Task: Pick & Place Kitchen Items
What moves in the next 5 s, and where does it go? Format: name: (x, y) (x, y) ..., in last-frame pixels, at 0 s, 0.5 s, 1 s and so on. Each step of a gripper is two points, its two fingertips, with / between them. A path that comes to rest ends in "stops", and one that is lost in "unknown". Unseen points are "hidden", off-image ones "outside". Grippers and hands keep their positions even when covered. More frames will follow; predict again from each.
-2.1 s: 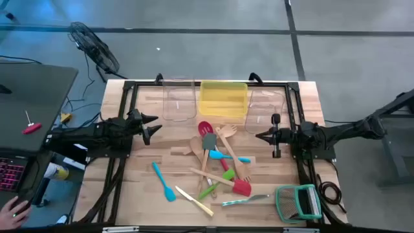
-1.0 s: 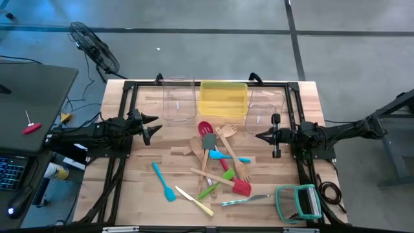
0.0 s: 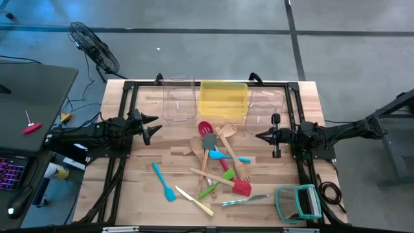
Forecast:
robot's left gripper: (159, 118)/(162, 126) (159, 118)/(163, 125) (160, 118)/(163, 126) (160, 117)/(163, 124) (161, 120)/(163, 128) (163, 126)/(163, 134) stops
robot's right gripper: (255, 136)/(255, 136) (255, 136)/(255, 136) (256, 141)/(256, 141) (255, 141)/(255, 141) (254, 135)/(254, 132) (232, 141)/(234, 133) (224, 148)/(229, 141) (225, 148)/(230, 142) (225, 150)/(230, 144) stops

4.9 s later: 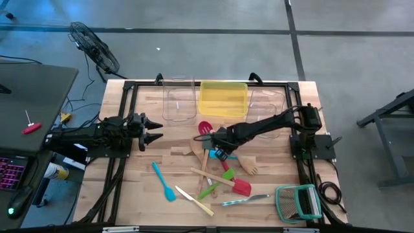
wooden fork: (235, 153) (234, 153) (243, 114) (251, 106) (258, 106) (263, 106) (262, 109) stops
robot's right gripper: (226, 148)/(228, 146) (223, 147)/(225, 145) (232, 113)/(234, 111) (259, 91)/(262, 90) (260, 99)/(263, 99) (262, 104)/(265, 104) (255, 103)/(266, 100) (236, 105)/(241, 96) (226, 147)/(226, 135) (224, 157)/(225, 145) (229, 160)/(230, 149)

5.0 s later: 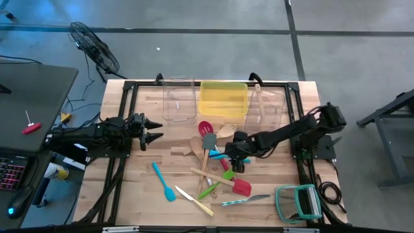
blue silicone spatula: (229, 157) (229, 157) (229, 157) (228, 150) (222, 124) (216, 98) (221, 99) (222, 102) stops
robot's left gripper: (162, 125)/(163, 134) (162, 125)/(163, 134) (162, 125)/(163, 134) (162, 125)/(163, 134) (162, 125)/(163, 134) (163, 126)/(163, 134) (162, 126)/(163, 134) (162, 125)/(163, 134) (162, 123)/(163, 131) (162, 132)/(158, 142) (171, 146)/(167, 158)
robot's right gripper: (229, 160)/(230, 149) (230, 163)/(231, 152) (231, 157)/(231, 157) (227, 156)/(227, 155) (212, 134)/(212, 133) (213, 97)/(213, 96) (222, 100)/(222, 100) (222, 103)/(225, 98) (216, 104)/(220, 95) (216, 163)/(212, 154) (224, 204)/(217, 192)

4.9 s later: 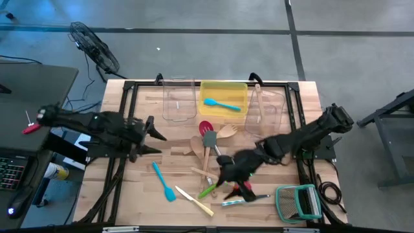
robot's left gripper: (168, 141)/(164, 153) (185, 181)/(179, 192) (204, 199)/(198, 210) (204, 201)/(198, 212) (201, 199)/(196, 209) (203, 203)/(197, 213) (202, 201)/(197, 211) (199, 199)/(195, 207) (195, 203)/(194, 205) stops
robot's right gripper: (223, 199)/(216, 188) (236, 222)/(227, 209) outside/(246, 232) outside outside stops

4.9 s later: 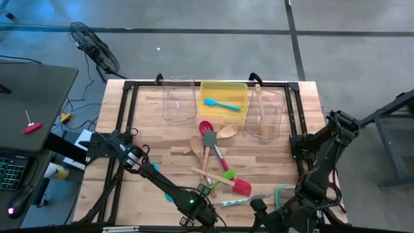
knife with cream handle: hidden hidden hidden hidden hidden hidden hidden (189, 92) (185, 87) (183, 97) (181, 102)
robot's left gripper: (194, 204)/(193, 206) (192, 203)/(191, 205) (194, 202)/(193, 204) (194, 203)/(193, 205) (196, 199)/(195, 201) (199, 179)/(199, 181) (201, 125)/(201, 127) (196, 87)/(196, 89) (189, 82)/(191, 83) (187, 92)/(188, 93) (182, 97)/(183, 98)
robot's right gripper: outside outside outside outside outside outside outside outside outside outside/(237, 226) (240, 230)/(231, 217)

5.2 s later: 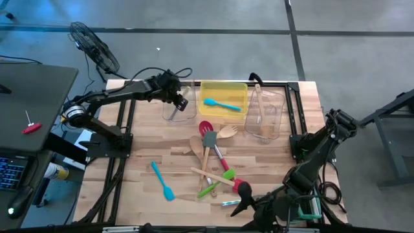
red spatula with wooden handle: (224, 181) (224, 181) (224, 181) (224, 181) (224, 181) (224, 181) (224, 181) (225, 179) (225, 177) (225, 179) (224, 157)
robot's left gripper: (181, 97)/(184, 99) (182, 95)/(189, 100) (190, 117)/(193, 126) (180, 150)/(182, 161) (172, 172)/(173, 185) (173, 179)/(175, 192) (173, 178)/(175, 191) (174, 178)/(175, 191) (173, 178)/(175, 190) (174, 177)/(175, 190) (170, 167)/(173, 179)
robot's right gripper: (239, 229)/(231, 216) (235, 221)/(229, 208) (227, 184)/(227, 172) (213, 182)/(213, 171) (211, 181)/(211, 171) (211, 180)/(212, 169) (212, 180)/(213, 170) (213, 178)/(214, 172) (212, 177)/(212, 175) (211, 180)/(211, 177) (213, 154)/(213, 152)

